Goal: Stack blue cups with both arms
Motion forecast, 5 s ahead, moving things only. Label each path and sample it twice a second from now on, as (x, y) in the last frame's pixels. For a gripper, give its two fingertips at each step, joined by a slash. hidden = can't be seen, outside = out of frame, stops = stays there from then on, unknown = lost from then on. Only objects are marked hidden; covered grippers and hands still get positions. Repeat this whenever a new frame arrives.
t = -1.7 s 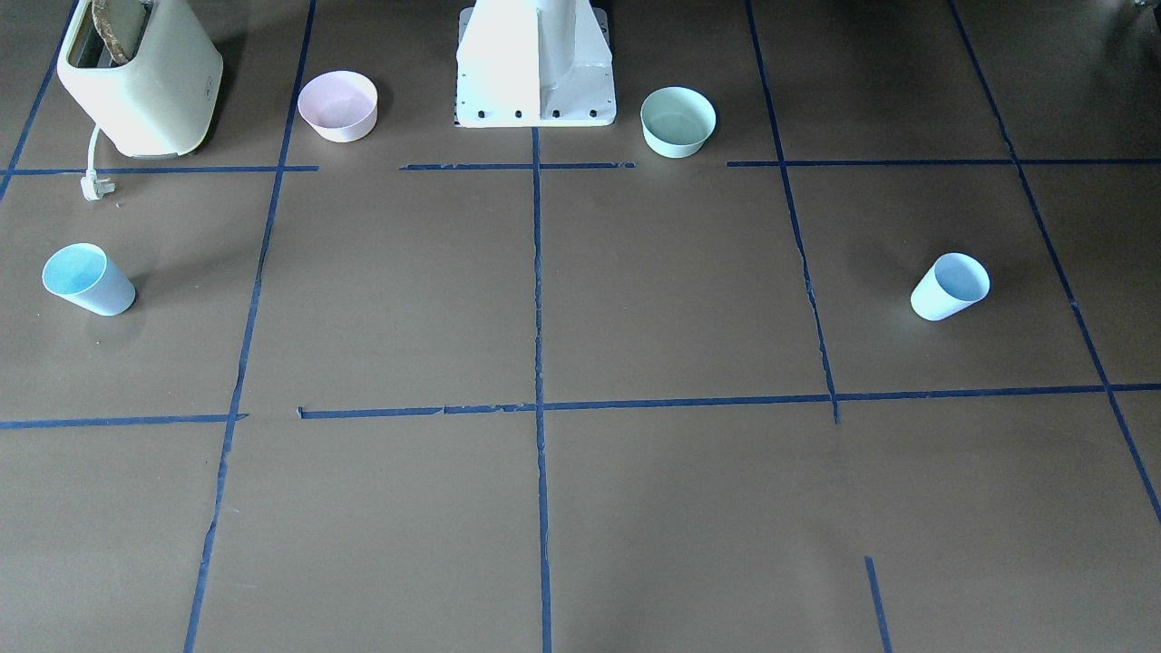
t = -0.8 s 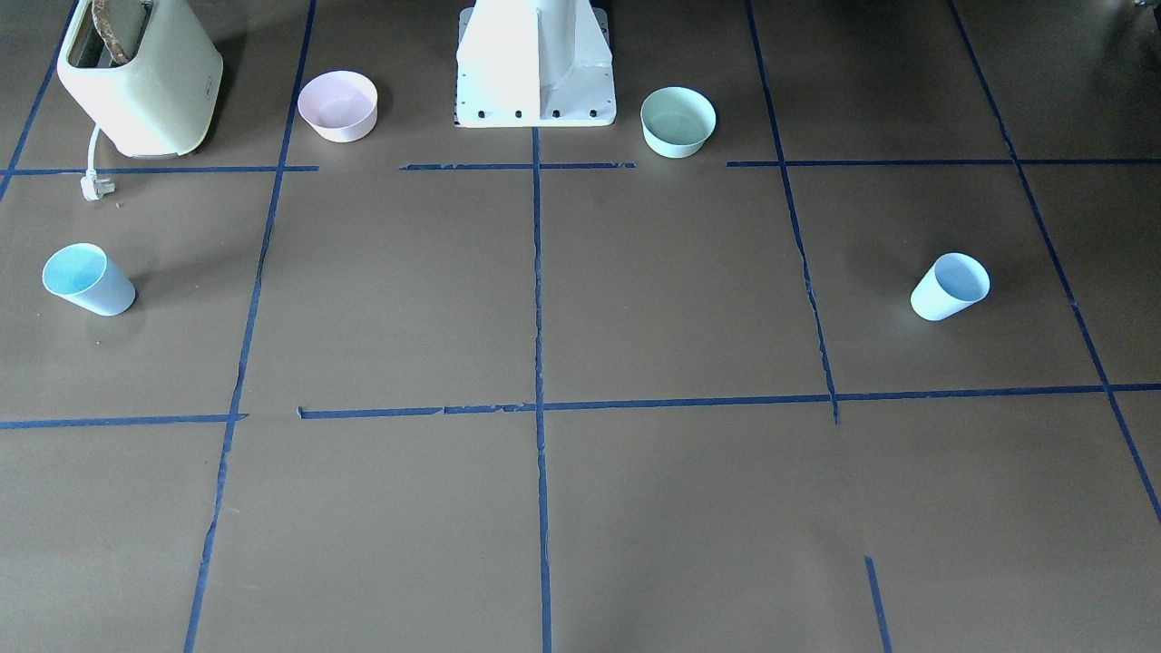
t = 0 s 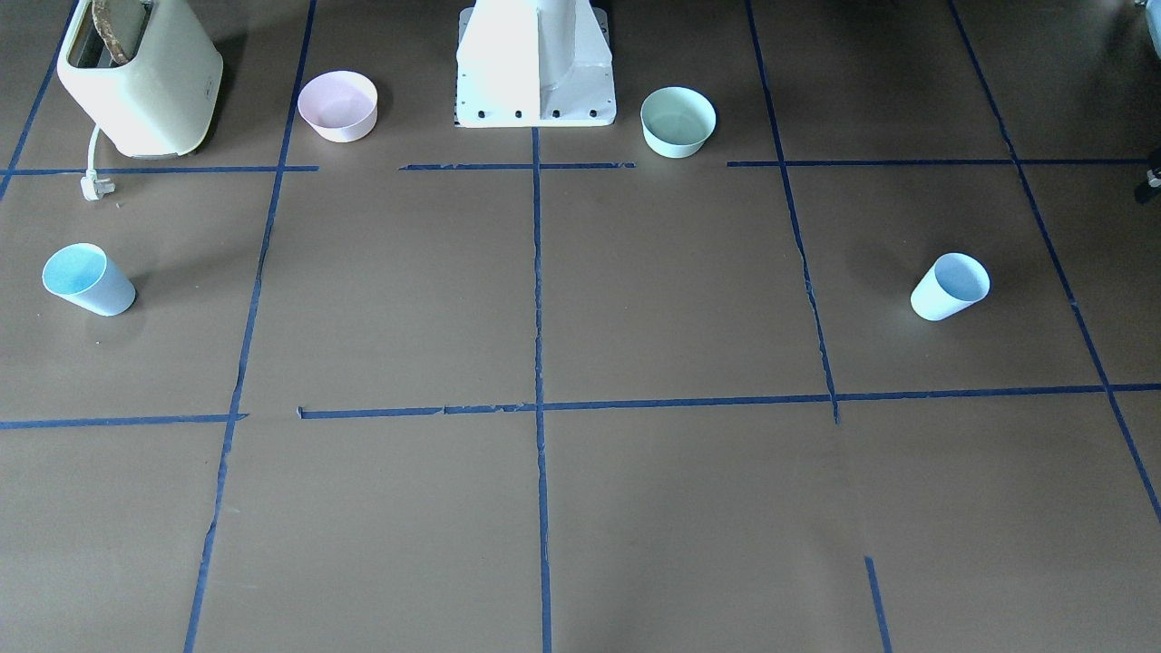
pale blue cup: (949, 287) (949, 287) (949, 287) (949, 287) (947, 289) (909, 307) (755, 315) (613, 309) (576, 292) (542, 278) (542, 278)
robot's left gripper: outside/(1132, 203) (1085, 267)/(1026, 261) (1016, 292)/(962, 291) (992, 298)/(940, 298) (960, 305)/(954, 305) (927, 317)/(924, 317) (782, 334)/(779, 335) (609, 317)/(606, 317) (561, 289)/(556, 290) (580, 281)/(540, 281) (709, 245)/(635, 243)

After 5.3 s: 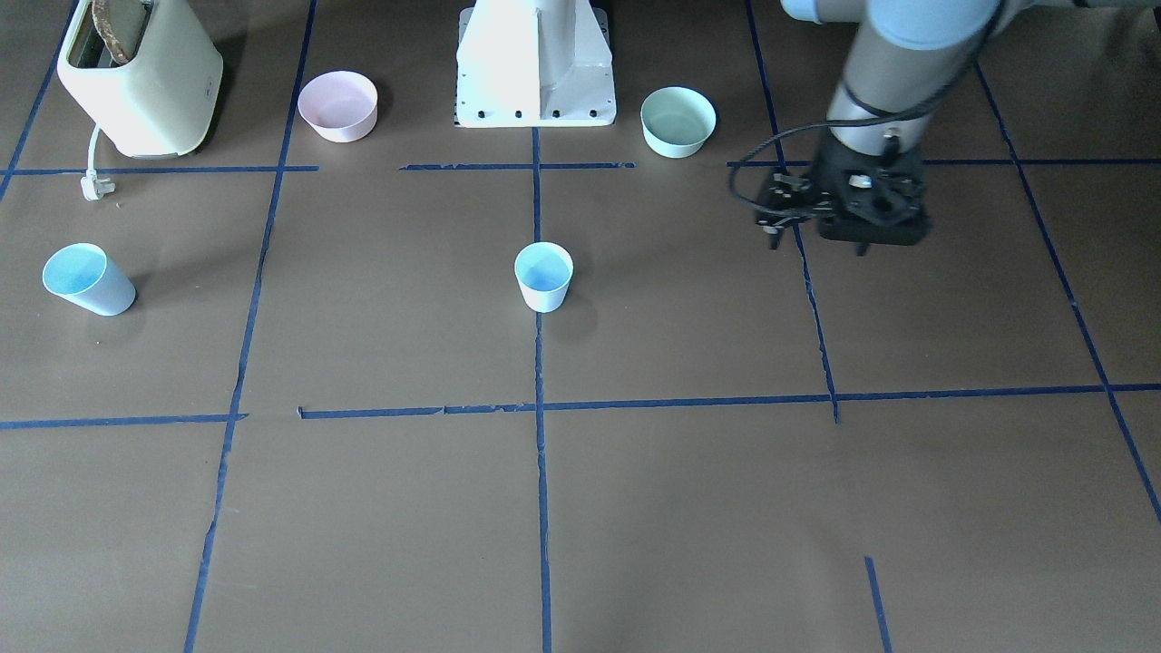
blue cup: (89, 279) (89, 279) (89, 279) (89, 279) (89, 279) (89, 279) (91, 278) (111, 270) (241, 270) (429, 256) (524, 252)
robot's left gripper: (858, 254)/(779, 248) outside/(1085, 260) outside outside outside stops
robot's right gripper: outside outside outside (53, 255)/outside (69, 270)/(2, 278) (91, 273)/(28, 282) (98, 287)/(69, 292) (97, 282)/(94, 282) (217, 281)/(215, 281) (440, 257)/(437, 256) (523, 255)/(521, 254)

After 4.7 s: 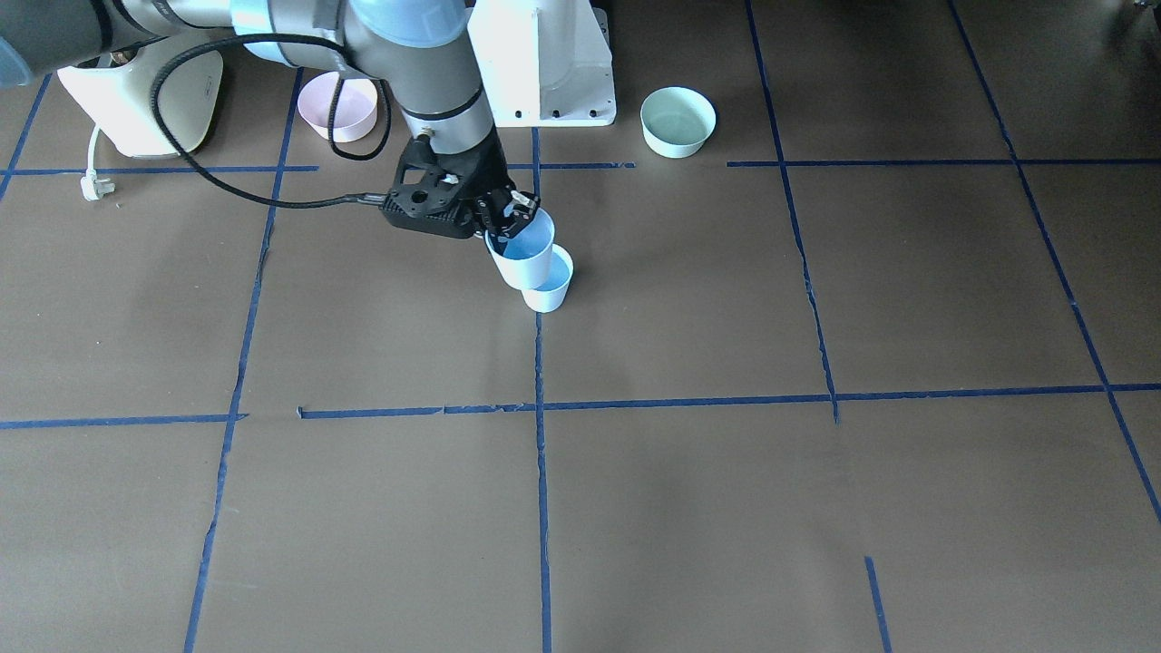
blue cup: (521, 249) (528, 256) (535, 263) (542, 270) stops
robot's right gripper: (501, 252)/(498, 252) (520, 255)/(518, 254) (527, 248)/(517, 246) (549, 240)/(496, 229) (464, 270)/(392, 264) (199, 324)/(115, 334) outside outside outside stops

